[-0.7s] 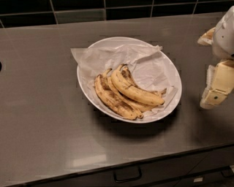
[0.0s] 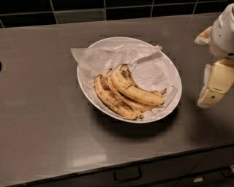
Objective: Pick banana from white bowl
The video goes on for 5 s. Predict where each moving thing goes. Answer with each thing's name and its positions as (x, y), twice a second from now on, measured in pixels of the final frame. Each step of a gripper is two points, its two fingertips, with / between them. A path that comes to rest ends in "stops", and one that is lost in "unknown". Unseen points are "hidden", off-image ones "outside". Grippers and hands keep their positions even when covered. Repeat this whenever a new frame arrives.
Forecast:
robot gripper with cream fingers: (196, 42)/(201, 105) (175, 59)/(180, 97) (160, 69)/(165, 97) (148, 75)/(154, 102) (145, 78)/(149, 104) (146, 79)/(147, 103) (146, 82)/(146, 104) (145, 85)/(146, 107) (146, 89)/(145, 107) (146, 92)/(145, 106) (146, 85)/(146, 101)

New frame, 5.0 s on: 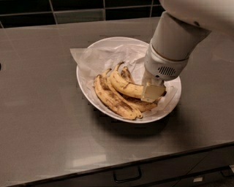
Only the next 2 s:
yellow banana with light brown spots: (134, 85) (134, 85) (136, 85) (138, 85) (136, 81)
robot gripper with cream fingers: (146, 85)/(146, 101) (144, 79)/(147, 95) (142, 74)/(148, 92) (141, 71)/(149, 90) (140, 68)/(148, 87)

